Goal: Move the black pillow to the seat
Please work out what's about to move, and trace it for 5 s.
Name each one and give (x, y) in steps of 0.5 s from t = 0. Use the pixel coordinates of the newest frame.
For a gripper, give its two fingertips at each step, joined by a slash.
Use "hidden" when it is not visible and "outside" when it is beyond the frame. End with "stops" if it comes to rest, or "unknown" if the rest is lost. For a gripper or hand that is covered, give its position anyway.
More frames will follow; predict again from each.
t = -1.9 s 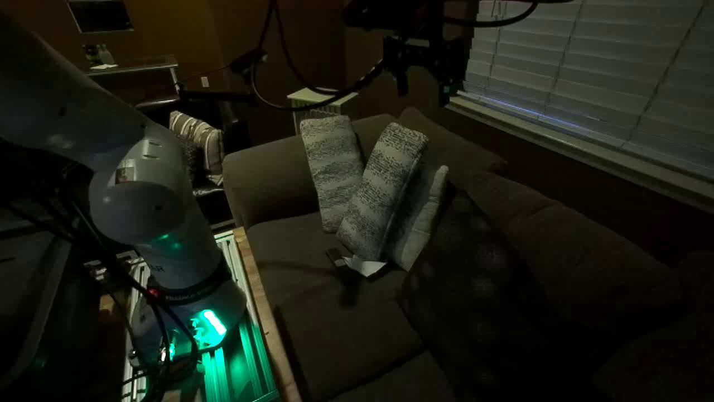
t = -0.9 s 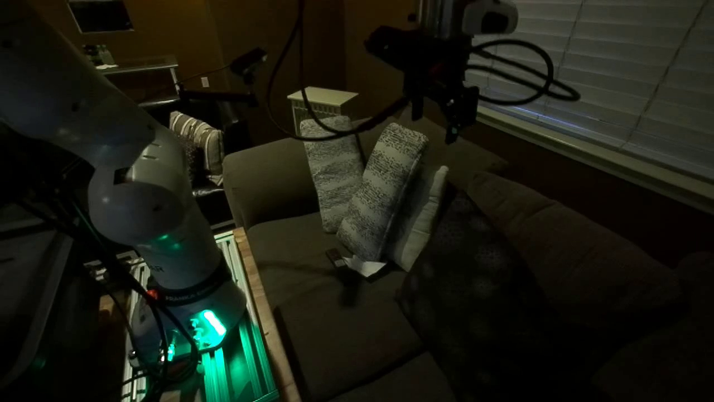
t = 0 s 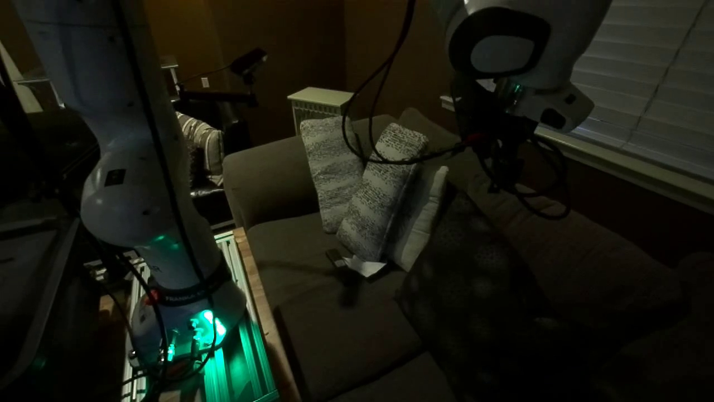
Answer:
black patterned pillow: (476, 306) (476, 306) (476, 306) (476, 306) (476, 306) (476, 306) (476, 307) (476, 308) (476, 304) (470, 298) (456, 290)
gripper: (479, 170)/(493, 194) (482, 186)/(493, 214) (489, 207)/(503, 233) (496, 228)/(513, 252) (491, 247)/(506, 271) (490, 254)/(505, 277) (493, 261)/(504, 279) (497, 268)/(503, 275) (490, 255)/(495, 261) (473, 230)/(478, 235) (451, 207)/(457, 211)

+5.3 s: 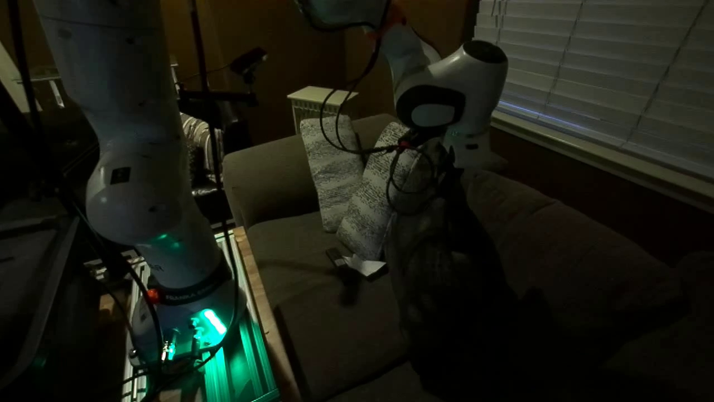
black patterned pillow: (448, 286) (429, 285) (411, 284) (401, 286) (398, 292) (399, 297) (399, 302) (398, 307) (404, 310) (437, 323) (473, 338)
gripper: (440, 195)/(445, 199) (423, 191)/(428, 194) (406, 190)/(411, 192) (391, 198)/(397, 200) (385, 210)/(390, 212) (383, 222)/(389, 225) (383, 231)/(389, 233) (384, 237)/(389, 240) (390, 246)/(395, 248) (392, 248)/(410, 257) (393, 250)/(426, 267)

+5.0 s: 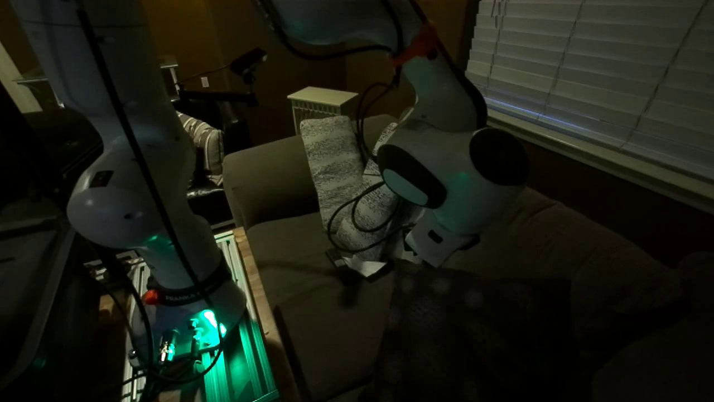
gripper: (393, 250)/(426, 267) (396, 253)/(431, 268) (400, 256)/(434, 269) (413, 263)/(440, 277) (440, 272)/(455, 293) (460, 279)/(470, 305) (465, 287)/(475, 314) (467, 298)/(477, 324) (470, 309)/(480, 335) (471, 315)/(479, 333) (473, 320)/(477, 328)

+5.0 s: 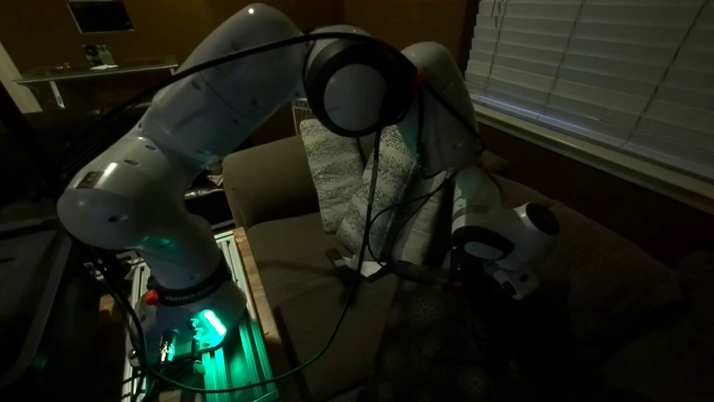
black patterned pillow: (473, 345) (468, 340) (464, 335) (455, 329) (443, 324) (434, 320) (427, 318) (420, 315) (418, 322) stops
gripper: (473, 320)/(477, 328) (466, 311)/(470, 318) (458, 302)/(464, 307) (445, 291)/(451, 296) (428, 280)/(434, 285) (421, 269)/(427, 275) (420, 258)/(427, 266) (420, 246)/(426, 256) (427, 240)/(441, 264) (448, 260)/(461, 287) (454, 291)/(467, 320)

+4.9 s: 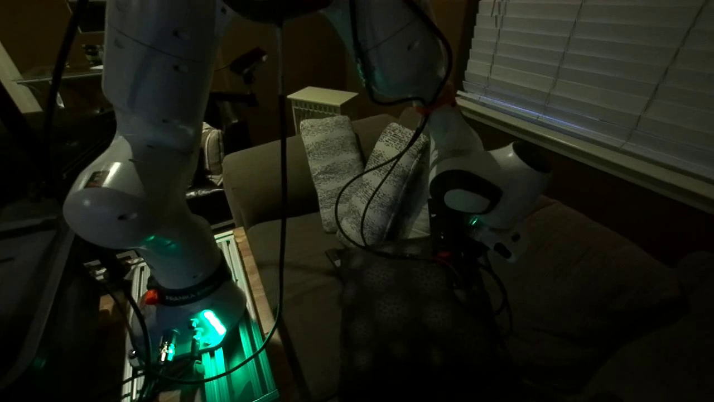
black patterned pillow: (419, 322) (419, 322) (419, 322) (419, 322) (419, 322) (419, 322) (415, 326) (411, 331) (402, 345) (401, 351) (405, 352)
gripper: (453, 285)/(466, 313) (456, 310)/(469, 339) (463, 324)/(477, 353) (472, 334)/(487, 363) (476, 331)/(490, 359) (476, 338)/(485, 353) (475, 349)/(482, 361) (474, 361)/(481, 372) (462, 387)/(469, 399) (445, 394)/(460, 401) (460, 347)/(476, 387)

